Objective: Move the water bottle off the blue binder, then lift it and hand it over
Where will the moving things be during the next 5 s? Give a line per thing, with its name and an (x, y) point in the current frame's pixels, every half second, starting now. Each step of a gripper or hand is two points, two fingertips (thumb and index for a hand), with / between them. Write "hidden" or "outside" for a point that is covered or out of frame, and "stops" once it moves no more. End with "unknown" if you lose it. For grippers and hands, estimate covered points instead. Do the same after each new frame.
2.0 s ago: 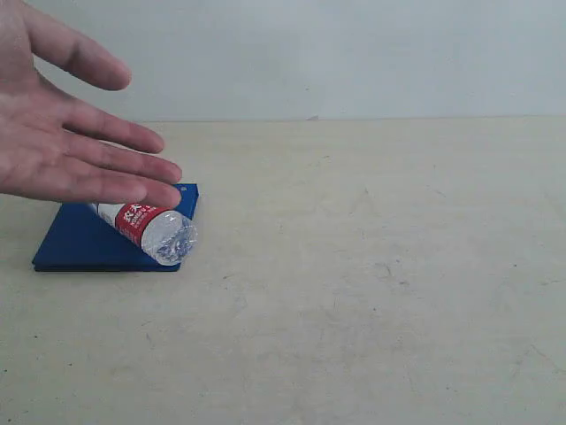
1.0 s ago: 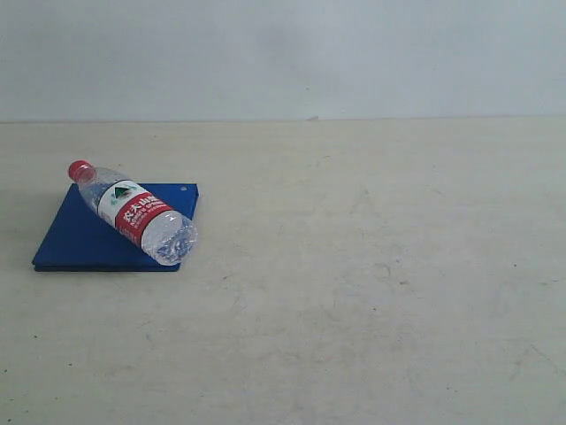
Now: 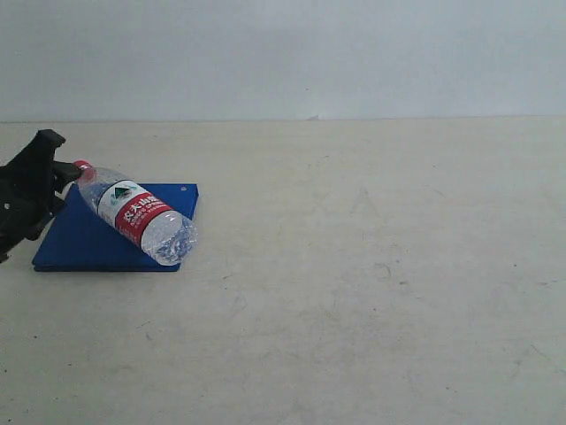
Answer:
clear water bottle with red cap: (134, 213) (139, 212) (141, 213) (124, 215) (120, 217) (154, 222) (207, 233) (287, 251) (329, 255) (332, 256) (334, 257)
robot's left gripper: (60, 197)/(77, 165) (79, 171)/(109, 137) (91, 175)/(123, 147) (114, 156)/(139, 144) (156, 133)/(158, 133) (168, 154)/(194, 150) (209, 120)/(240, 119) (265, 164)/(299, 168) (291, 191)/(322, 196) (220, 52)/(224, 53) (55, 14)/(61, 14)

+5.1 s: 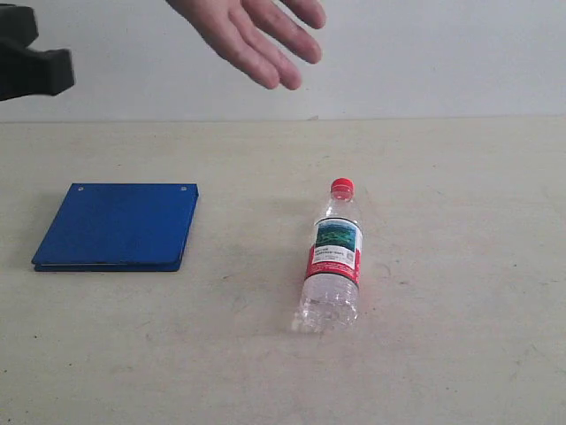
human hand: (305, 0)/(321, 21) outside outside outside outside outside (310, 0)/(336, 0) (313, 0)/(335, 1) (308, 0)/(329, 0) outside (261, 0)/(282, 20)
robot's left gripper: (19, 15)/(25, 16) outside outside outside (43, 244)/(48, 248) outside/(3, 207) outside outside outside outside outside
robot's right gripper: outside outside outside (436, 256)/(436, 256) (437, 259)/(437, 259) (424, 274)/(424, 274) (424, 275)/(424, 275) (426, 266)/(426, 266) (454, 225)/(457, 224) (396, 161)/(426, 172) (343, 161)/(368, 175)

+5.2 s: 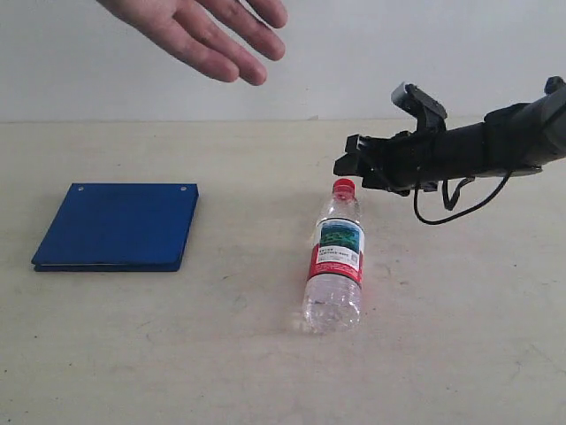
clear water bottle with red cap: (337, 257) (330, 265) (367, 281) (377, 227) (386, 172) (402, 142) (422, 149) (440, 158) stops
human hand: (261, 0)/(282, 20) (243, 0)/(266, 0) (252, 0)/(285, 0) (223, 0)/(255, 0) (194, 0)/(226, 0) outside outside (164, 0)/(195, 0) outside (212, 2)/(230, 55) (223, 0)/(253, 11)
robot's left gripper: outside outside outside outside outside outside outside outside outside outside outside/(45, 211)
robot's right gripper: (335, 169)/(360, 182) (323, 193)/(348, 206) (310, 199)/(322, 207) (365, 99)/(377, 97) (376, 79)/(388, 74) (388, 34)/(401, 25) (396, 79)/(422, 59) outside (248, 174)/(249, 173) (212, 247)/(244, 232) (181, 216)/(223, 215)

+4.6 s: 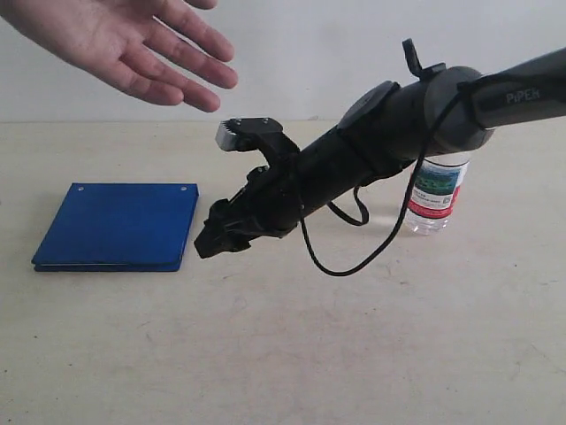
blue binder: (119, 227) (119, 227) (119, 227) (168, 244) (220, 265) (232, 270) (232, 270) (232, 270) (230, 273) (206, 310) (194, 328)
human hand: (212, 2)/(230, 55) (225, 0)/(258, 0) (208, 0)/(241, 0) (214, 0)/(248, 0) (201, 0)/(236, 0) outside outside outside outside outside outside
robot's left gripper: outside (1, 210)/(61, 205) (39, 189)/(90, 184) (67, 204)/(113, 199) (178, 230)/(207, 225) (137, 220)/(152, 217) (139, 281)/(164, 276) (140, 277)/(164, 269) (149, 272)/(153, 271) (130, 257)/(133, 256) (96, 307)/(99, 306)
robot's right gripper: (198, 249)/(236, 235) (173, 210)/(214, 209) (164, 221)/(200, 221) (158, 245)/(188, 240) (166, 207)/(190, 187) (260, 209)/(282, 186) (261, 186)/(289, 175) (276, 181)/(277, 181) (296, 226)/(297, 226) (270, 323)/(271, 323) (263, 247)/(263, 246)

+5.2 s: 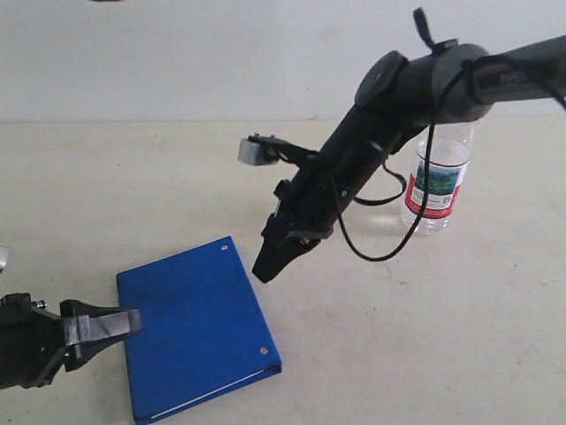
blue binder: (194, 328) (192, 328) (194, 328) (207, 325) (214, 326) (190, 335) (190, 330) (188, 336) (187, 343) (184, 346) (180, 351)
human hand: outside (197, 0)/(220, 22) (187, 0)/(210, 24) (184, 0)/(206, 21) (183, 0)/(206, 23) (180, 0)/(203, 17) (176, 0)/(199, 6) (171, 0)/(193, 2) (166, 0)/(186, 8) (162, 0)/(182, 11) (161, 0)/(181, 13)
robot's left gripper: (116, 325)/(138, 318) (91, 334)/(130, 315) (99, 310)/(135, 293) (144, 330)/(170, 310) (165, 322)/(185, 307) (170, 307)/(173, 305) (174, 308)/(176, 308) (172, 322)/(174, 322) (171, 328)/(173, 329) (169, 329)/(171, 329) (158, 319)/(174, 324)
robot's right gripper: (258, 272)/(258, 272) (251, 296)/(257, 287) (231, 262)/(266, 249) (233, 271)/(268, 260) (233, 296)/(267, 285) (216, 314)/(242, 301) (231, 317)/(247, 295) (256, 280)/(273, 266) (242, 289)/(255, 279) (240, 289)/(246, 286) (230, 292)/(231, 292)

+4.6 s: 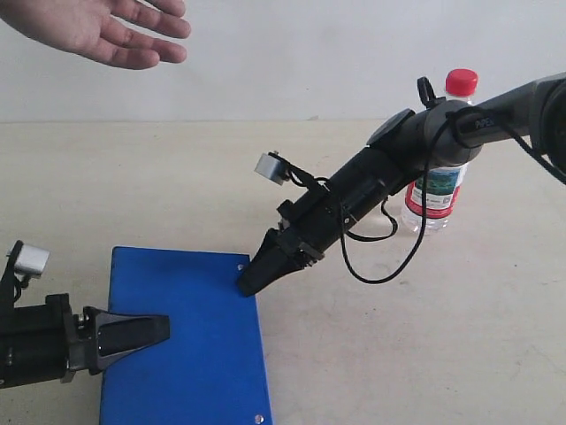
blue binder: (184, 345) (179, 351) (174, 357) (176, 352) (179, 346) (173, 351) (155, 367) (139, 370) (164, 332) (191, 276) (179, 199)
human hand: (162, 0)/(181, 11) (161, 0)/(181, 13) (161, 0)/(180, 16) (160, 0)/(179, 14) (159, 0)/(178, 12) (159, 0)/(178, 11) (158, 0)/(178, 10) (165, 0)/(178, 17) (192, 2)/(184, 34) (199, 32)/(246, 77) (177, 93)/(211, 78)
robot's left gripper: (168, 328)/(170, 329) (154, 315)/(175, 319) (144, 305)/(169, 304) (159, 323)/(169, 321) (167, 318)/(170, 319) (163, 323)/(165, 323) (140, 301)/(166, 298) (93, 236)/(99, 233) (45, 224)/(49, 223) outside outside
robot's right gripper: (239, 288)/(244, 285) (228, 292)/(229, 292) (229, 293)/(234, 290) (223, 296)/(241, 289) (212, 283)/(231, 280) (175, 321)/(197, 307) (168, 327)/(189, 310) (156, 346)/(167, 336) (181, 278)/(184, 267) (230, 236)/(233, 215) (198, 123)/(206, 102)

